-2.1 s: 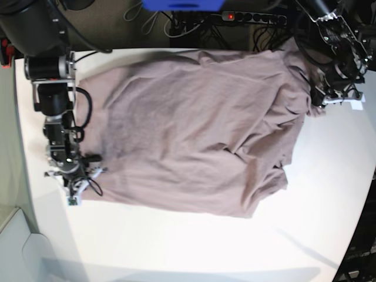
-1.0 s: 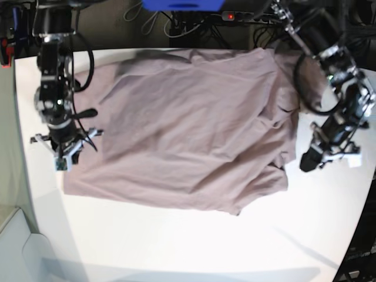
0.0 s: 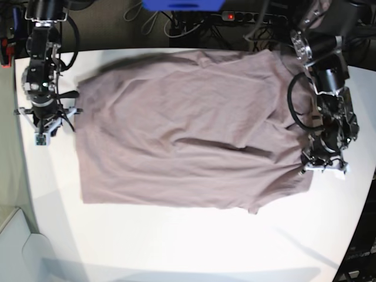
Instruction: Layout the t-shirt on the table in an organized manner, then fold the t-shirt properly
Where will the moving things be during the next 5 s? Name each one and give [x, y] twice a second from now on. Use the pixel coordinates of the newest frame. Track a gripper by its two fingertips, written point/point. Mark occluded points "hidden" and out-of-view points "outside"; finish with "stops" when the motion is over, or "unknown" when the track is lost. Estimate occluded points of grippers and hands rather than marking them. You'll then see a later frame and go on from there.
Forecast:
mauve t-shirt: [197, 129] [199, 129] [200, 129] [193, 133] [187, 137] [185, 137] [181, 138] [166, 139] [161, 140] [161, 140] [163, 143]
robot's left gripper: [306, 166]/[306, 166] [309, 189]/[309, 189] [303, 154]/[303, 154] [307, 183]/[307, 183] [309, 191]/[309, 191] [303, 161]/[303, 161] [286, 179]/[286, 179] [305, 193]/[305, 193] [265, 176]/[265, 176] [268, 146]/[268, 146] [281, 159]/[281, 159]
robot's right gripper: [54, 135]/[53, 135] [52, 141]/[51, 141] [99, 121]/[98, 121] [73, 135]/[72, 135] [72, 165]/[71, 165] [146, 121]/[145, 121] [130, 103]/[129, 103] [86, 116]/[85, 117] [122, 123]/[121, 123] [139, 96]/[138, 96] [122, 97]/[121, 97]

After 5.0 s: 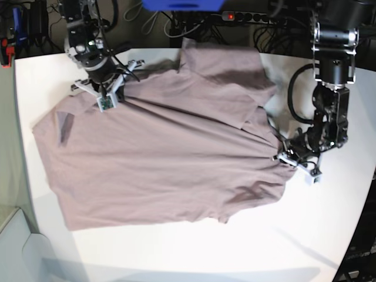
mauve t-shirt: [163, 143] [161, 143] [161, 143] [163, 143] [163, 142] [160, 143] [156, 143] [157, 144] [168, 148] [157, 153] [157, 153]
robot's left gripper: [282, 160]/[282, 160] [293, 191]/[293, 191] [271, 151]/[271, 151] [284, 159]/[284, 159] [291, 178]/[291, 178] [294, 177]/[294, 177] [280, 195]/[280, 195] [280, 178]/[280, 178] [309, 186]/[309, 186] [312, 187]/[312, 187] [364, 143]/[364, 143]
robot's right gripper: [120, 97]/[119, 98] [113, 122]/[112, 122] [192, 89]/[191, 89] [200, 61]/[199, 61] [175, 64]/[174, 65] [129, 91]/[128, 91] [142, 111]/[141, 111] [145, 99]/[145, 99] [135, 114]/[135, 114] [118, 170]/[117, 170] [185, 122]/[184, 122]

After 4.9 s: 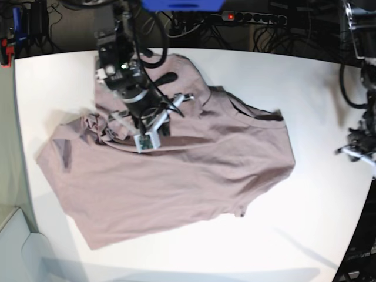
mauve t-shirt: [157, 153] [157, 153] [157, 153] [157, 153] [157, 153] [157, 153] [163, 162] [173, 176] [176, 179] stops
robot's left gripper: [351, 160]/[351, 160] [374, 126]/[374, 126] [369, 128]/[369, 128] [366, 134]/[366, 134] [345, 148]/[339, 153] [277, 187]/[260, 190] [293, 176]/[277, 179] [310, 142]/[294, 142] [267, 139]/[248, 135] [283, 185]/[265, 184] [244, 200]/[227, 197]
robot's right gripper: [167, 134]/[166, 134] [207, 90]/[206, 91] [198, 86]/[198, 86] [200, 73]/[200, 73] [185, 89]/[184, 89] [178, 80]/[178, 80] [169, 97]/[169, 97] [136, 146]/[136, 146] [143, 178]/[142, 179] [161, 135]/[161, 135] [166, 154]/[166, 155]

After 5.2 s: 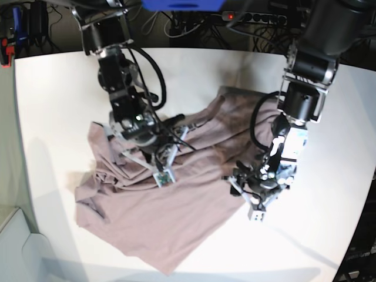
mauve t-shirt: [176, 179] [187, 172] [196, 158] [197, 155] [197, 155] [202, 148] [186, 158] [181, 162] stops
robot's left gripper: [250, 194]/[233, 192] [281, 159]/[265, 157] [261, 133]/[241, 129] [277, 168]/[260, 167] [270, 166]/[254, 164] [281, 114]/[264, 109] [313, 136]/[295, 135] [309, 148]/[293, 149] [313, 148]/[297, 150] [325, 148]/[309, 150] [330, 149]/[315, 150]
robot's right gripper: [171, 158]/[171, 158] [166, 135]/[166, 135] [139, 153]/[139, 153] [141, 136]/[140, 136] [167, 81]/[166, 82] [111, 131]/[111, 131] [87, 140]/[87, 140] [126, 99]/[125, 99] [128, 97]/[128, 97] [127, 94]/[126, 94] [152, 83]/[143, 85]

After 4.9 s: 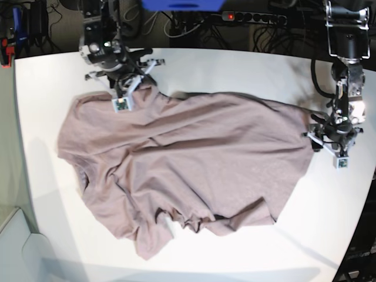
mauve t-shirt: [183, 162] [183, 162] [182, 163] [187, 161] [193, 151] [196, 146] [198, 146] [199, 145] [201, 151] [196, 165] [188, 156]
robot's left gripper: [330, 149]/[314, 150] [338, 157]/[322, 159] [303, 150]/[287, 150] [321, 150]/[305, 151] [323, 148]/[307, 148] [333, 142]/[318, 144] [334, 142]/[318, 144] [334, 142]/[319, 144] [334, 138]/[318, 140] [319, 126]/[302, 126] [316, 182]/[299, 185]
robot's right gripper: [141, 87]/[138, 87] [163, 80]/[144, 84] [163, 87]/[145, 91] [158, 77]/[156, 77] [190, 42]/[189, 43] [187, 41]/[184, 44] [183, 47]/[166, 63] [153, 80]/[135, 93] [149, 112]/[133, 124] [105, 142]/[90, 153] [109, 115]/[93, 128]

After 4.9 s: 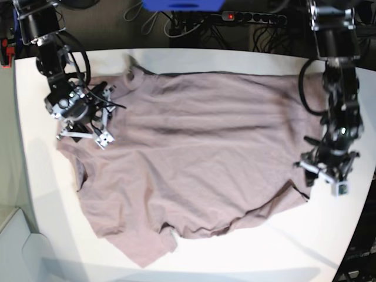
mauve t-shirt: [188, 156] [188, 156] [188, 156] [188, 156] [189, 156] [190, 152] [196, 147] [205, 141] [211, 143] stops
robot's left gripper: [324, 180]/[307, 182] [302, 179]/[286, 180] [297, 190]/[282, 192] [279, 200]/[278, 200] [308, 230]/[302, 233] [309, 213]/[289, 223] [303, 173]/[288, 179] [337, 163]/[322, 170] [347, 182]/[331, 187] [330, 153]/[314, 158] [330, 153]/[314, 157]
robot's right gripper: [108, 116]/[93, 129] [111, 111]/[96, 124] [113, 107]/[97, 120] [114, 105]/[99, 118] [116, 101]/[101, 114] [118, 98]/[102, 111] [105, 90]/[88, 102] [105, 79]/[87, 92] [101, 134]/[83, 144] [95, 161]/[78, 168] [107, 160]/[90, 167]

